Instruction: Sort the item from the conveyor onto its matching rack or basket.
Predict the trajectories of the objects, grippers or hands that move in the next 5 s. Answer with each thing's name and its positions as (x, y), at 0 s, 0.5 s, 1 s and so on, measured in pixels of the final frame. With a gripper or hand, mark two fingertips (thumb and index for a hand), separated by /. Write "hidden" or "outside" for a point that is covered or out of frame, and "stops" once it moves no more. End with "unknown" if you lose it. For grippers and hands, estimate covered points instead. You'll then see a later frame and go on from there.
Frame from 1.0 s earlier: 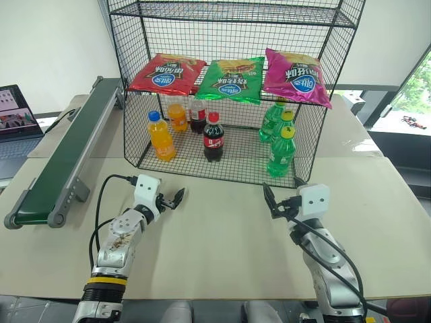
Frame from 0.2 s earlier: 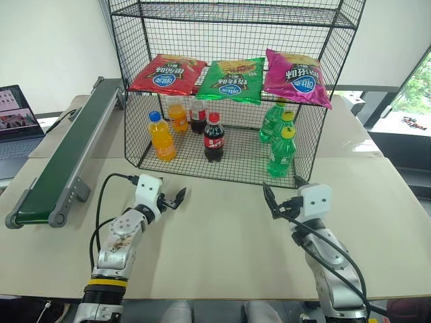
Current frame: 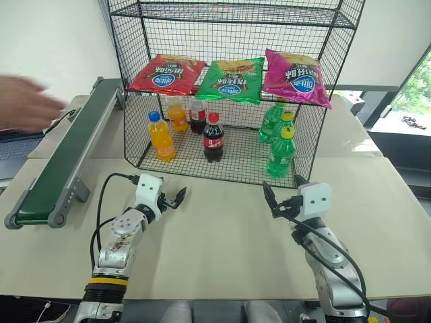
red chip bag: (168, 74) (143, 67) (61, 69) (100, 95) (87, 110) (84, 126) (71, 148) (56, 176) (58, 197) (62, 180) (69, 141)
left gripper: (163, 178)/(187, 187) (162, 178)/(186, 187) (160, 179)/(184, 188) (159, 176)/(183, 185) (108, 198)/(133, 196) (85, 211)/(93, 206) (35, 214)/(48, 231) (24, 214)/(37, 236) (24, 216)/(30, 227) (25, 176)/(29, 183) (25, 106)/(29, 113)
right gripper: (263, 180)/(295, 174) (263, 180)/(294, 174) (263, 183)/(294, 176) (261, 178)/(292, 171) (231, 173)/(255, 151) (209, 187)/(225, 158) (208, 209)/(210, 167) (204, 213)/(203, 168) (201, 203)/(203, 160) (201, 185)/(209, 146) (203, 160)/(218, 126)
human hand: (46, 87)/(66, 105) (124, 62)/(133, 79) (38, 53)/(51, 72) (81, 100)/(84, 108) outside outside outside outside outside outside outside

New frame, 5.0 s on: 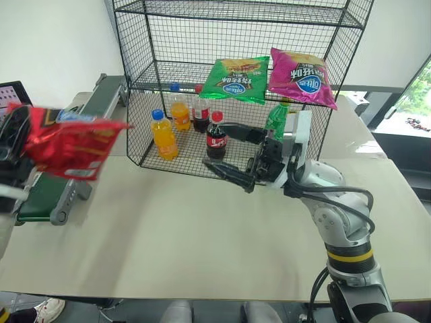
red chip bag: (69, 141) (126, 102) (169, 88) (180, 77) (172, 70) (173, 69) (174, 69) (174, 69) (169, 68) (160, 67) (161, 67)
left gripper: (25, 106)/(29, 113) (84, 82)/(87, 88) (137, 84)/(139, 89) (151, 76)/(153, 80) (144, 69)/(147, 73) (145, 72)/(149, 76) (145, 70)/(151, 77) (150, 67)/(154, 71) (143, 78)/(147, 81) (121, 68)/(126, 74) (124, 90)/(134, 95)
right gripper: (203, 160)/(218, 126) (214, 138)/(241, 109) (225, 123)/(260, 97) (223, 116)/(261, 92) (219, 117)/(256, 94) (213, 122)/(251, 97) (209, 124)/(246, 100) (209, 123)/(248, 98) (211, 124)/(249, 98) (213, 124)/(250, 100) (222, 140)/(258, 120)

